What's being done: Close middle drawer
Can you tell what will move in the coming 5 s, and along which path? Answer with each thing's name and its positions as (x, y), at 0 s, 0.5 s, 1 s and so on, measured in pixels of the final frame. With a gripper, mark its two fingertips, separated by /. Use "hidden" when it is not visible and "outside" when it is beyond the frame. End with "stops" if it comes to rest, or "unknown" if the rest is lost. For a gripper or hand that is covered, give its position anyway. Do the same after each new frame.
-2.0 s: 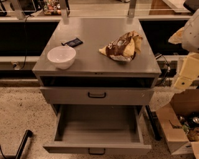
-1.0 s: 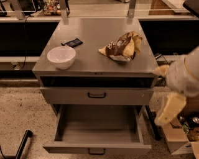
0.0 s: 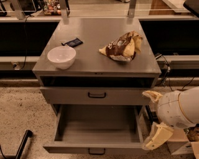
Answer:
robot gripper: (143, 93)/(143, 148) (140, 108)/(138, 156) (140, 124)/(138, 158) (141, 141)/(139, 158) (141, 146)/(140, 158) (124, 150)/(123, 158) (114, 152)/(114, 158) (112, 155)/(112, 158) (111, 158)/(111, 158) (113, 158)/(113, 158) (116, 157)/(117, 158)

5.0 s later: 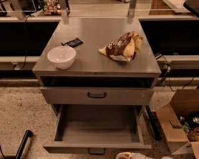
grey drawer with black handle: (97, 129) (97, 129) (97, 126) (97, 123) (98, 119) (98, 114) (98, 114) (98, 113) (98, 111) stops
robot gripper: (116, 157)/(117, 158) (116, 154)/(116, 156) (117, 148)/(117, 149) (119, 140)/(119, 141) (119, 131)/(119, 133) (118, 122)/(117, 124) (116, 122)/(116, 124) (115, 122)/(115, 123) (114, 119)/(113, 121) stops

